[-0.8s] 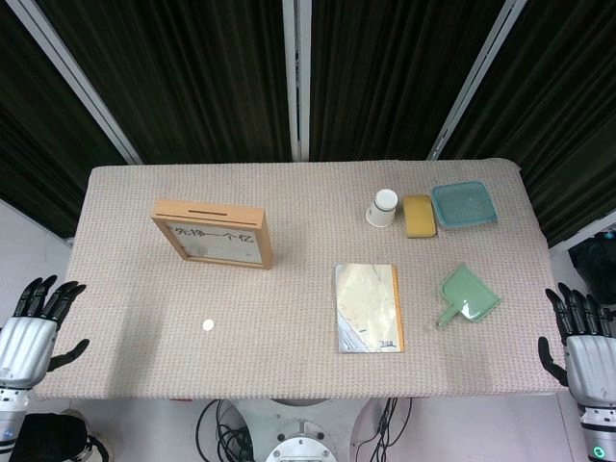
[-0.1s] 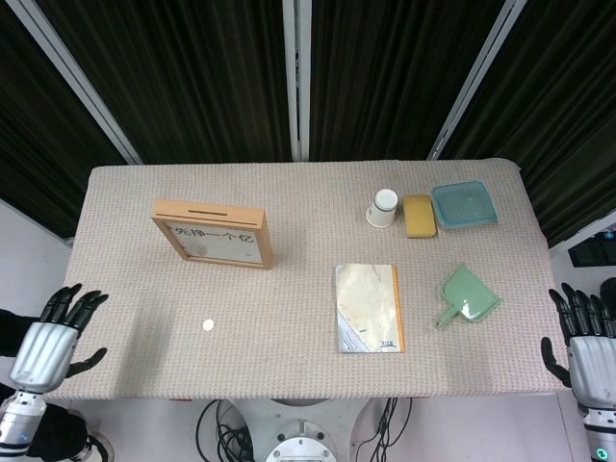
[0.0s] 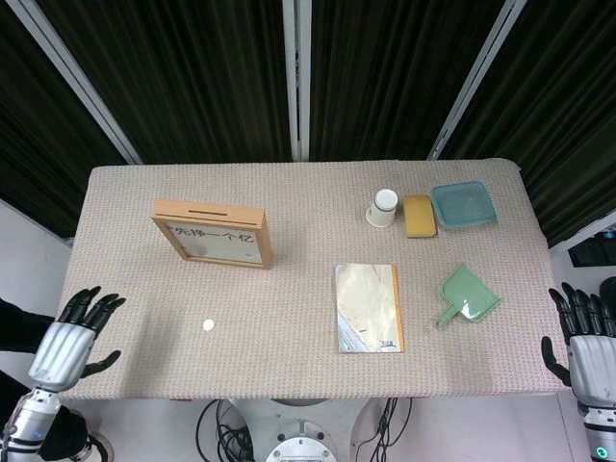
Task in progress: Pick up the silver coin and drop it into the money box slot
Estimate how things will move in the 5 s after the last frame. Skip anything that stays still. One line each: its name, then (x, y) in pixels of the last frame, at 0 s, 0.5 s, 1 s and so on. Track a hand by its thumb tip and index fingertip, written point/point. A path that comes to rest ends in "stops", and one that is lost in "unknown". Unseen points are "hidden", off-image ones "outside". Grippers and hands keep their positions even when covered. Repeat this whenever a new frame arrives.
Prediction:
left robot hand: (118, 352)/(124, 299) (158, 349)/(167, 309) (188, 347)/(198, 316) (199, 345)/(207, 320) (203, 342)/(208, 326) (202, 338)/(208, 326) (203, 334)/(209, 323) (207, 329)/(212, 320) stops
right robot hand: (545, 337)/(551, 289) (547, 338)/(552, 290) (550, 339)/(556, 291) (556, 341)/(565, 292) (562, 342)/(572, 293) (563, 342)/(573, 293) (565, 343)/(575, 293) stops

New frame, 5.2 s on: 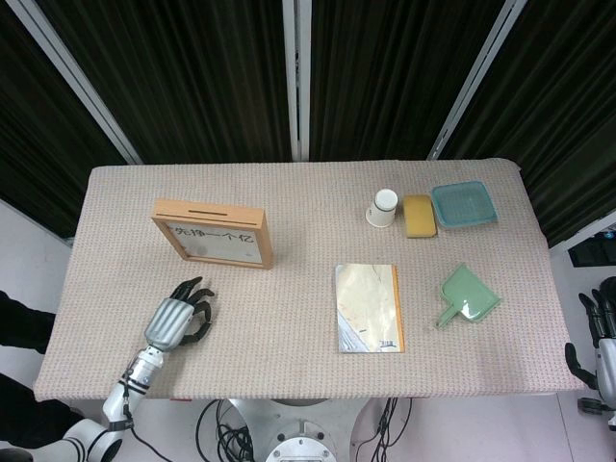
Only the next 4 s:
silver coin: (210, 322) (166, 315) (149, 256) (179, 223) (207, 213) (208, 210) (203, 211) hidden hidden
left robot hand: (209, 324)/(209, 320) (165, 317)/(165, 312) (148, 258)/(147, 253) (178, 225)/(178, 219) (207, 214)/(207, 209) (207, 212)/(207, 207) (203, 213)/(202, 208) (198, 214)/(201, 194) (169, 237)/(173, 198)

